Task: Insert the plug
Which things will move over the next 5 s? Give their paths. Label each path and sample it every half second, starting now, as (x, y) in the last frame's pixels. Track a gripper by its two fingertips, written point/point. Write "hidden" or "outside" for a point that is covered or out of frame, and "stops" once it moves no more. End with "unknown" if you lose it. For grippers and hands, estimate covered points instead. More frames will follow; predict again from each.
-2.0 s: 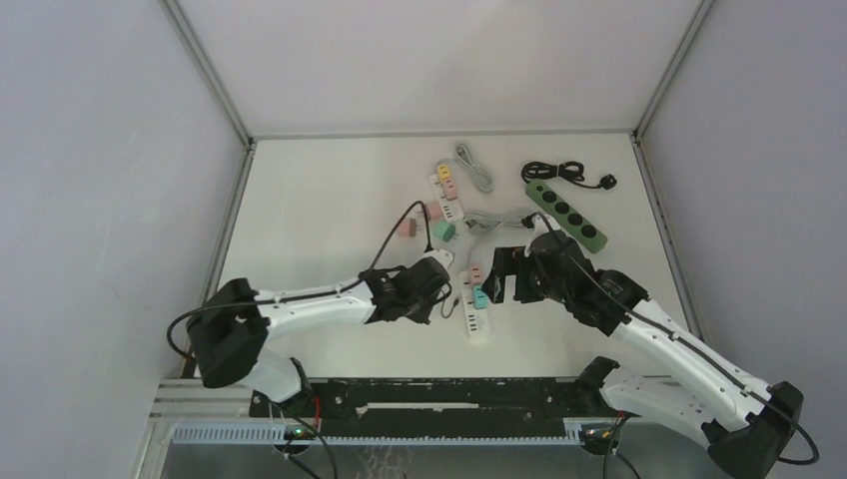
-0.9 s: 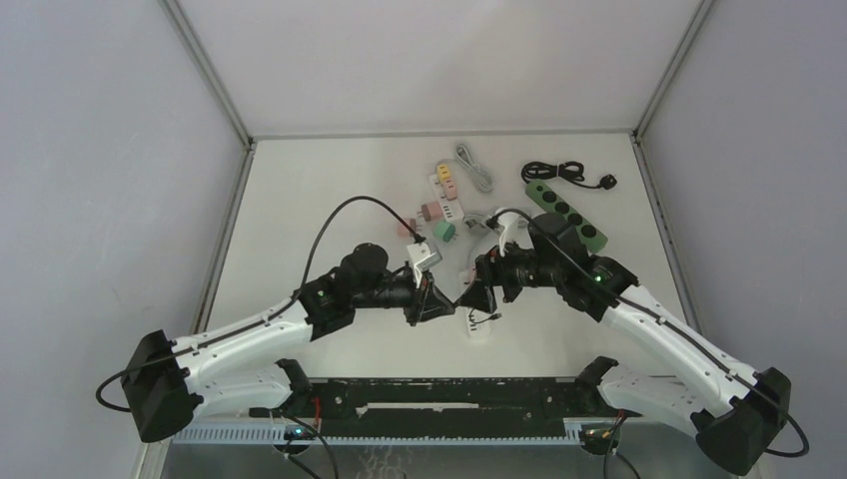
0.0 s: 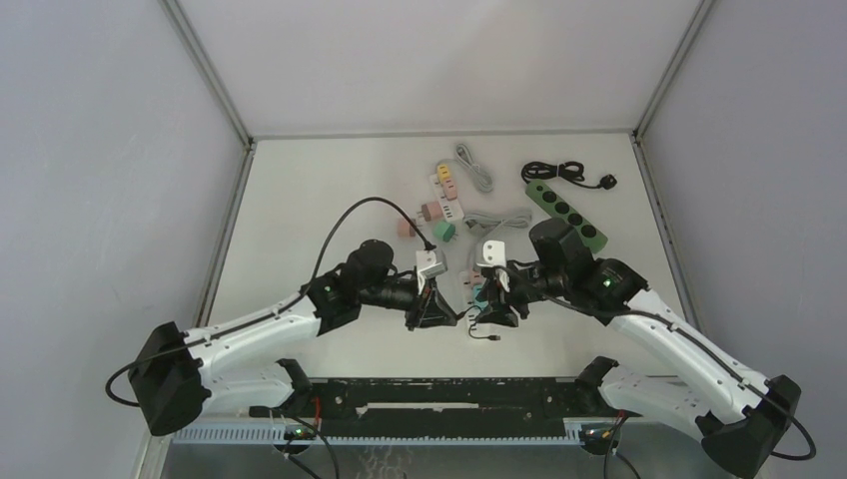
short black USB cable: (475, 326) (478, 331) (480, 328) (481, 330) (482, 331) hidden hidden hidden (511, 327) (504, 326) (498, 326)
robot's left gripper: (456, 318)/(457, 320) (459, 320)/(459, 322) (459, 324)/(459, 326) (459, 326)/(459, 329) (459, 317)/(459, 319) (459, 321)/(459, 323) (460, 323)/(460, 325) (462, 309)/(462, 320) (433, 271)/(446, 280) (434, 275)/(450, 277) (454, 277)/(463, 276)
robot's right gripper: (475, 320)/(475, 300) (474, 320)/(470, 300) (469, 318)/(466, 301) (468, 322)/(464, 305) (467, 326)/(462, 310) (465, 322)/(462, 311) (464, 323)/(462, 318) (470, 322)/(470, 322) (483, 324)/(483, 324) (483, 322)/(483, 322) (475, 318)/(475, 318)

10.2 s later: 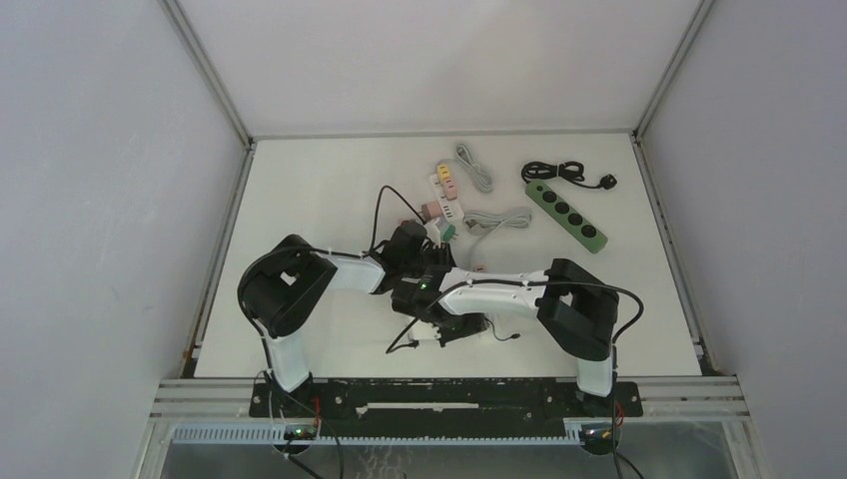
short black USB cable: (496, 331) (494, 330) (491, 329) (493, 326) (488, 311) (476, 309) (473, 309) (471, 312) (468, 314) (465, 314) (457, 316)
robot's left gripper: (464, 285)/(468, 284) (462, 283)/(466, 283) (458, 281)/(465, 280) (431, 254)/(445, 254) (413, 258)/(427, 265) (426, 265)/(439, 286) (439, 278)/(446, 300) (446, 273)/(452, 292) (451, 278)/(454, 290) (453, 286)/(454, 289) (451, 289)/(452, 293)
robot's right gripper: (484, 323)/(484, 323) (481, 323)/(481, 323) (477, 320)/(477, 320) (480, 308)/(480, 308) (480, 286)/(480, 286) (467, 282)/(467, 282) (464, 285)/(464, 285) (458, 289)/(458, 289) (456, 292)/(456, 292) (455, 292)/(455, 292) (452, 296)/(464, 284)

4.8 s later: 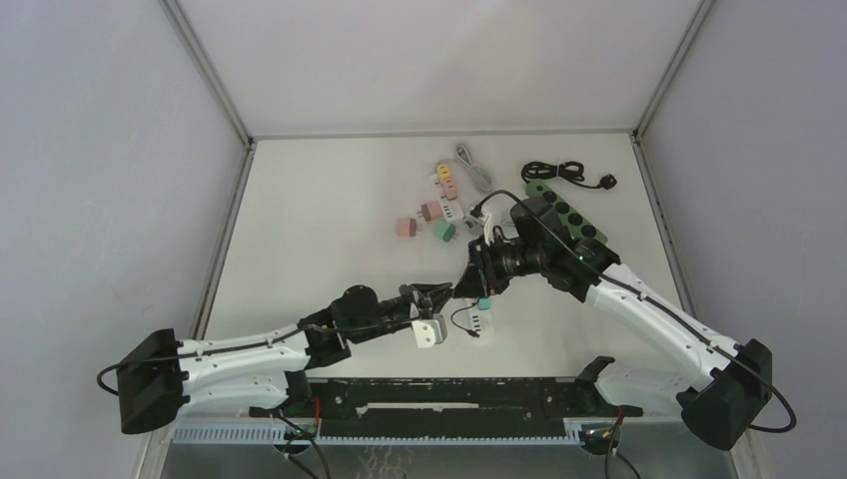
short black USB cable: (462, 315) (449, 319) (445, 317) (441, 316) (438, 315) (436, 315) (437, 316) (441, 320) (449, 319) hidden hidden
robot's left gripper: (453, 287)/(454, 291) (443, 296)/(444, 300) (445, 291)/(444, 295) (444, 291)/(443, 294) (443, 295)/(442, 298) (444, 298)/(442, 302) (445, 298)/(444, 302) (444, 301)/(442, 305) (450, 279)/(447, 297) (435, 257)/(445, 271) (439, 276)/(450, 280)
robot's right gripper: (453, 294)/(458, 290) (466, 294)/(479, 270) (479, 319)/(479, 283) (464, 302)/(461, 277) (451, 304)/(447, 286) (447, 296)/(444, 285) (444, 298)/(441, 291) (442, 298)/(442, 298) (458, 299)/(458, 299) (480, 313)/(480, 313) (483, 317)/(483, 317)

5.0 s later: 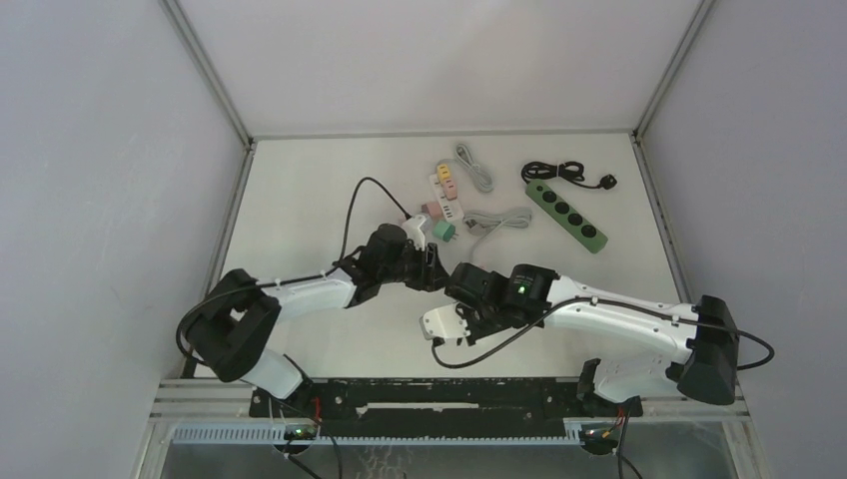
robot's left gripper: (440, 277)/(451, 280) (455, 282)/(464, 282) (459, 286)/(465, 285) stops
robot's right gripper: (484, 317)/(484, 317) (483, 319)/(483, 319) (480, 323)/(480, 323) (479, 324)/(479, 324) (480, 323)/(480, 323) (479, 322)/(479, 322) (482, 323)/(482, 323) (482, 324)/(482, 324) (482, 324)/(481, 323) (486, 343)/(479, 315) (485, 342)/(478, 308)

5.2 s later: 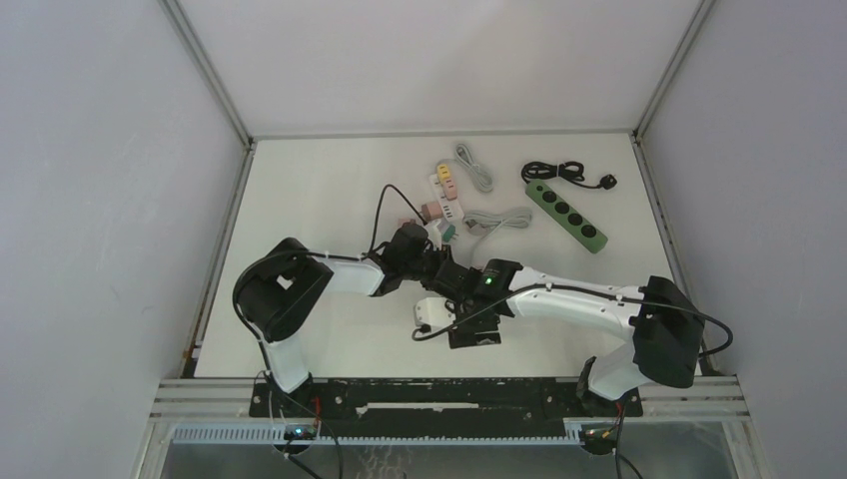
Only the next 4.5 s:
short black USB cable: (457, 315) (464, 316) (466, 320) (466, 320) (466, 320) hidden (475, 322) hidden (481, 304) (486, 262)
white power strip with teal socket: (478, 303) (478, 303) (480, 303) (480, 303) (480, 303) (480, 303) (480, 303) (482, 301) (487, 282) (491, 239)
robot's left gripper: (462, 287)/(468, 287) (462, 287)/(468, 287) (462, 287)/(467, 287) (462, 287)/(467, 287) (456, 287)/(465, 287) (425, 247)/(438, 247) (332, 238)/(369, 236) (300, 235)/(342, 237) (294, 237)/(336, 238) (289, 236)/(331, 236)
robot's right gripper: (485, 338)/(479, 308) (479, 331)/(477, 313) (478, 326)/(477, 323) (477, 324)/(476, 323) (482, 340)/(478, 308) (476, 323)/(493, 285) (475, 322)/(510, 306) (467, 315)/(498, 308) (485, 291)/(505, 289) (477, 241)/(496, 236)

